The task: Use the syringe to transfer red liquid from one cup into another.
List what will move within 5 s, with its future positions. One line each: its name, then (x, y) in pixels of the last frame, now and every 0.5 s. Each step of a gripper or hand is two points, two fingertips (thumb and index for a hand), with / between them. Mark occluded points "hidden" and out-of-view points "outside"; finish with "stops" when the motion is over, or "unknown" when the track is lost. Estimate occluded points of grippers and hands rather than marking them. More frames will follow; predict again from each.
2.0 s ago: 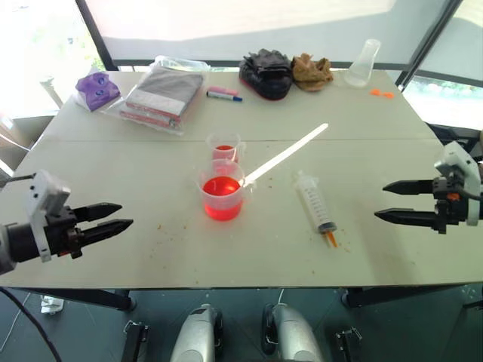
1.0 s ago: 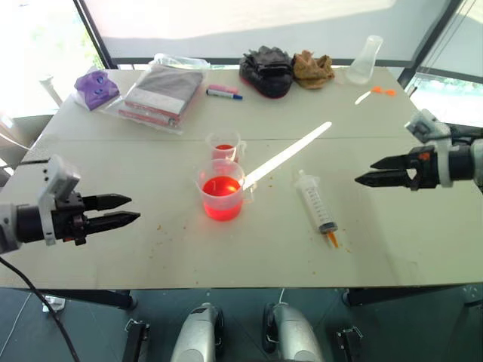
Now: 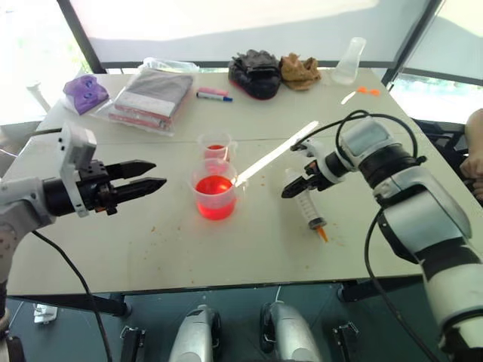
clear plastic syringe with orange tip: (306, 202) (305, 207) (274, 74) (203, 106) (206, 130) (208, 149) (208, 155) (208, 163) (214, 155) (215, 151) (210, 152)
left gripper: (167, 180)/(156, 165) (164, 184)/(152, 170) (146, 153)/(135, 140) (140, 137)/(128, 121) (168, 94)/(156, 73) (195, 104)/(186, 87) (204, 117)/(196, 99) (211, 127)/(203, 109) (220, 114)/(211, 99) (220, 103)/(211, 90) (202, 100)/(194, 85)
right gripper: (281, 196)/(286, 189) (286, 200)/(291, 192) (257, 65)/(272, 50) (186, 100)/(204, 83) (191, 124)/(209, 111) (193, 145)/(210, 131) (192, 151)/(209, 138) (192, 161)/(209, 146) (198, 152)/(217, 140) (201, 152)/(218, 140) (198, 156)/(214, 142)
human hand on the left: (477, 173)/(468, 176) (469, 181)/(460, 186) outside (481, 175)/(473, 178) stops
human hand on the right: (475, 185)/(474, 192) (465, 192)/(463, 200) outside (480, 186)/(479, 194) (478, 185)/(477, 193) stops

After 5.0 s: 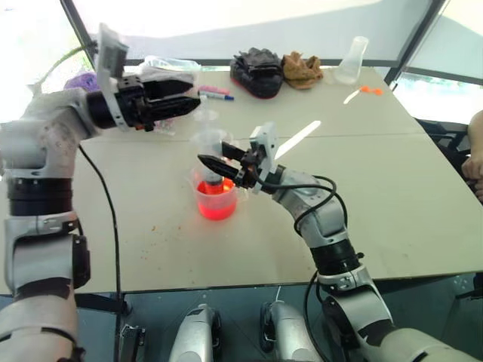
clear plastic syringe with orange tip: (210, 152) (233, 127) (230, 41) (219, 62) (208, 83) (206, 93) (208, 100) (207, 101) (206, 103) (205, 104) (202, 95)
left gripper: (202, 100)/(194, 85) (140, 121)/(129, 106) (161, 100)/(147, 87) (178, 69)/(165, 56) (195, 37)/(183, 24) (202, 43)/(190, 28) (208, 48)/(202, 41) (205, 52)/(201, 45) (204, 57)/(199, 50) (202, 61)/(197, 54) (197, 46)/(190, 38)
right gripper: (198, 156)/(214, 142) (218, 130)/(238, 118) (214, 26)/(239, 15) (205, 57)/(226, 46) (195, 88)/(214, 76) (193, 97)/(211, 84) (195, 103)/(212, 90) (194, 102)/(211, 89) (192, 100)/(209, 87) (190, 99)/(208, 86) (187, 87)/(205, 74)

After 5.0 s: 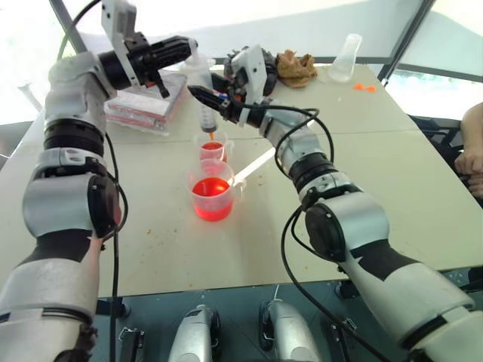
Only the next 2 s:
clear plastic syringe with orange tip: (202, 95) (203, 78) (225, 81) (268, 135) (311, 190)
left gripper: (197, 46)/(190, 38) (177, 54)/(170, 45) (161, 92)/(153, 80) (181, 143)/(172, 130) (200, 194)/(191, 181)
right gripper: (187, 87)/(205, 74) (187, 70)/(207, 58) (209, 73)/(228, 62) (249, 128)/(262, 120) (290, 184)/(295, 177)
human hand on the left: (474, 168)/(465, 173) (474, 168)/(465, 173) (475, 170)/(466, 175) (478, 173)/(470, 177) (481, 176)/(473, 180)
human hand on the right: (470, 180)/(469, 189) (470, 180)/(469, 188) (472, 182)/(471, 190) (475, 185)/(475, 193) (479, 188)/(478, 195)

